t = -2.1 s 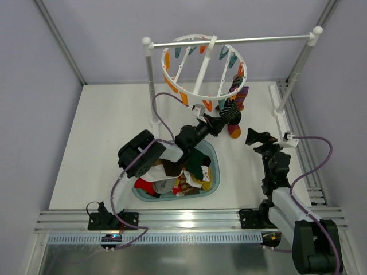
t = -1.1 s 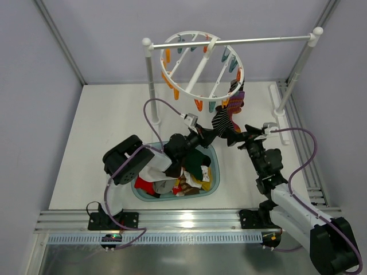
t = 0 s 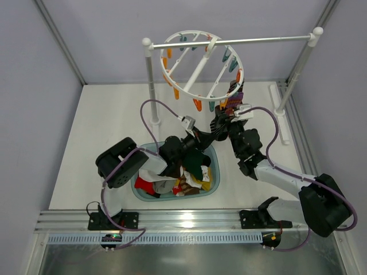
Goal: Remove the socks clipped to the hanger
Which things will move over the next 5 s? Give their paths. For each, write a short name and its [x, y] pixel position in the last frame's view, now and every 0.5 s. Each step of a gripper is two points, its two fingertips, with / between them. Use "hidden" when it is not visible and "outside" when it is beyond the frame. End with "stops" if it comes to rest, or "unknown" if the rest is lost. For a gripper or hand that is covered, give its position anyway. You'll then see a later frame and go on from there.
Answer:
black and white striped sock: [220, 124] [220, 125] [216, 133] [210, 138] [195, 135] [179, 149] [177, 158] [182, 156] stops
purple, maroon and orange sock: [234, 111] [234, 111] [235, 110] [239, 109] [238, 104] [236, 105] [236, 109] [235, 112] [235, 111] [233, 109] [228, 107]
teal plastic basket of socks: [175, 170] [175, 170] [175, 170] [175, 170] [175, 170] [175, 170] [180, 169] [185, 167] stops
robot's left gripper: [217, 135]/[217, 135] [217, 136]/[217, 136] [217, 136]/[217, 137] [215, 138]/[215, 139] [199, 135]/[199, 136] [183, 156]/[183, 156] [186, 165]/[186, 165] [179, 160]/[195, 166] [173, 141]/[193, 149] [171, 125]/[190, 130] [172, 131]/[190, 137]
robot's right gripper: [216, 109]/[233, 106] [217, 102]/[231, 100] [220, 98]/[224, 98] [213, 102]/[234, 99] [231, 113]/[254, 113] [233, 116]/[256, 117] [242, 117]/[264, 121] [247, 116]/[269, 122] [244, 104]/[263, 109] [231, 94]/[250, 96] [226, 95]/[239, 94]

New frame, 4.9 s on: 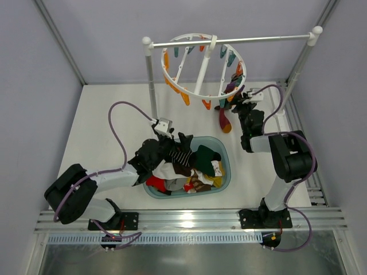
purple, maroon and orange sock: [228, 107] [227, 108] [225, 118] [217, 120] [213, 121] [215, 122] [216, 121] [216, 120] [213, 123] [211, 123] [210, 124]
brown sock with striped cuff: [231, 93] [231, 94] [227, 99] [237, 104] [244, 108] [239, 104] [240, 106] [239, 107] [236, 111] [235, 113] [234, 113]
robot's left gripper: [174, 129]/[192, 135] [164, 134]/[182, 140] [164, 134]/[182, 139] [174, 135]/[190, 143] [185, 140]/[199, 150] [195, 129]/[208, 140] [207, 120]/[219, 132] [218, 129]/[219, 129] [215, 135]/[215, 135] [213, 137]/[213, 138] [213, 138]/[213, 138]
robot's right gripper: [226, 93]/[243, 93] [227, 97]/[229, 96] [224, 115]/[226, 115] [213, 118]/[214, 118] [213, 118]/[215, 117] [213, 121]/[215, 121] [213, 123]/[214, 122] [205, 127]/[216, 119] [219, 123]/[239, 115] [215, 110]/[236, 105] [213, 105]/[231, 99]

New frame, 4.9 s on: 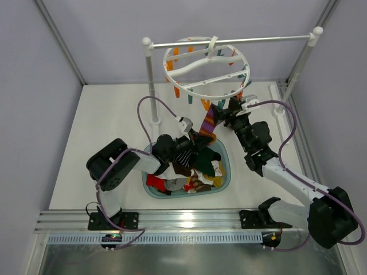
black and white striped sock: [182, 156] [182, 156] [182, 156] [182, 156] [179, 156] hidden [183, 154] [187, 152] stops
purple, maroon and orange sock: [210, 124] [210, 124] [209, 124] [208, 125] [192, 137] [184, 156] [182, 167] [185, 168] stops
brown sock with striped cuff: [234, 113] [233, 113] [230, 117] [231, 116] [233, 115] [238, 104] [239, 103] [237, 106] stops
teal plastic basket of socks: [186, 167] [186, 167] [186, 167] [186, 167] [186, 167] [186, 167] [186, 167] [191, 165] stops
robot's left gripper: [213, 138]/[213, 138] [213, 138]/[213, 138] [213, 138]/[213, 138] [211, 138]/[211, 138] [200, 130]/[200, 130] [197, 144]/[197, 145] [186, 160]/[186, 160] [195, 162]/[196, 163] [186, 153]/[202, 165] [170, 144]/[190, 153] [181, 120]/[201, 130]
robot's right gripper: [213, 105]/[231, 99] [213, 99]/[225, 95] [214, 97]/[217, 95] [216, 96]/[219, 95] [219, 95]/[227, 92] [216, 101]/[238, 97] [219, 107]/[241, 104] [226, 109]/[247, 107] [233, 110]/[255, 109] [246, 108]/[266, 111] [239, 102]/[259, 105]

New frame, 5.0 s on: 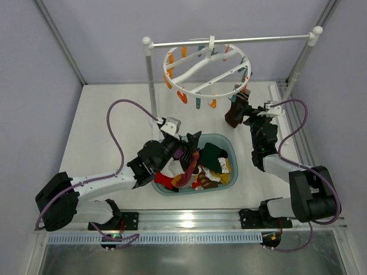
brown sock with striped cuff: [237, 108] [237, 108] [238, 108] [237, 113] [231, 116] [222, 118] [217, 118] stops
robot's left gripper: [180, 121]/[200, 131] [186, 120]/[203, 130] [180, 124]/[198, 134] [185, 126]/[201, 137] [194, 131]/[208, 145] [197, 135]/[211, 149] [201, 131]/[216, 143] [210, 124]/[224, 139] [214, 125]/[227, 141] [217, 123]/[229, 138] [221, 129]/[222, 130]
robot's right gripper: [240, 103]/[259, 106] [237, 100]/[256, 102] [241, 99]/[243, 99] [237, 105]/[237, 105] [230, 107]/[231, 107] [212, 115]/[213, 114] [210, 116]/[211, 116] stops

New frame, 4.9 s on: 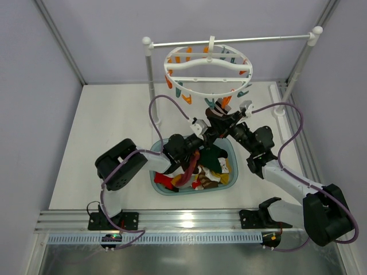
brown sock with striped cuff: [218, 117] [214, 122] [209, 127] [210, 128] [210, 130] [210, 130] [212, 132] [214, 133] stops
robot's left gripper: [221, 128]/[223, 130] [214, 137]/[214, 137] [210, 140]/[210, 141] [209, 140]/[209, 140] [210, 139]/[210, 139] stops
robot's right gripper: [208, 116]/[209, 116] [208, 121]/[223, 111] [212, 122]/[229, 113] [206, 115]/[222, 106] [200, 106]/[216, 96] [199, 105]/[212, 97] [207, 98]/[210, 97] [211, 100]/[215, 99] [205, 103]/[223, 96] [204, 102]/[224, 95] [200, 106]/[222, 99]

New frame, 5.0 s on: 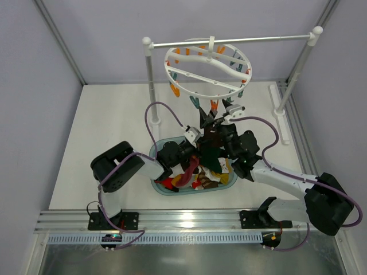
brown sock with striped cuff: [212, 135] [209, 137] [209, 137] [207, 140] [205, 142] [200, 148] [198, 158] stops
robot's left gripper: [212, 139]/[212, 139] [211, 140]/[211, 141] [211, 141]/[211, 141] [211, 141]/[211, 141] [209, 142]/[209, 142] [208, 135]/[208, 136] [195, 165]/[196, 165] [198, 165]/[198, 165] [171, 150]/[189, 161] [139, 128]/[159, 130] [123, 120]/[141, 113]
robot's right gripper: [200, 106]/[222, 99] [196, 104]/[219, 99] [205, 100]/[223, 98] [213, 99]/[216, 98] [208, 102]/[233, 100] [234, 108]/[258, 110] [237, 112]/[260, 115] [238, 112]/[261, 115] [241, 114]/[263, 117] [245, 114]/[267, 118] [249, 114]/[270, 119]

